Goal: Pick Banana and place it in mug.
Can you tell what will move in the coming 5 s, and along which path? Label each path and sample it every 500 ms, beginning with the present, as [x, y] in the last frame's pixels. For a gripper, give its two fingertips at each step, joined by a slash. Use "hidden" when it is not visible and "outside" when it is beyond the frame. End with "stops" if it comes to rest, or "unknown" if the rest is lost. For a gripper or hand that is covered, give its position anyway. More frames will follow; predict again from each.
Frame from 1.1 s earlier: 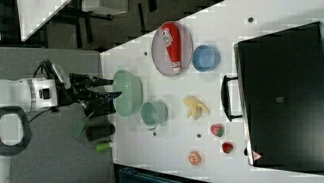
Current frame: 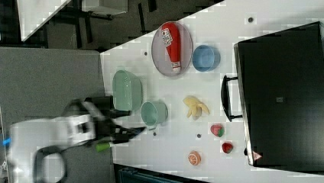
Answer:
yellow peeled banana: [196, 107] [196, 107] [196, 107] [194, 105] [192, 103] [156, 104] [112, 105] [111, 118] [123, 121] [142, 118] [147, 116]
black robot gripper: [131, 113]/[146, 128] [162, 111]/[174, 121] [194, 110]/[202, 115] [199, 108]/[206, 111] [196, 105]/[202, 107] [161, 107]/[166, 109] [119, 109]/[125, 112] [115, 123]/[121, 126] [126, 126]/[131, 129] [142, 122]/[148, 126] [131, 114]/[138, 124]

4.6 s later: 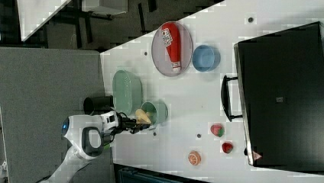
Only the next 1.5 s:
yellow peeled banana: [144, 117] [147, 116] [150, 114] [153, 113]
black robot gripper: [144, 122]/[150, 126] [129, 113]/[136, 124] [113, 105]/[122, 122] [98, 96]/[108, 119]

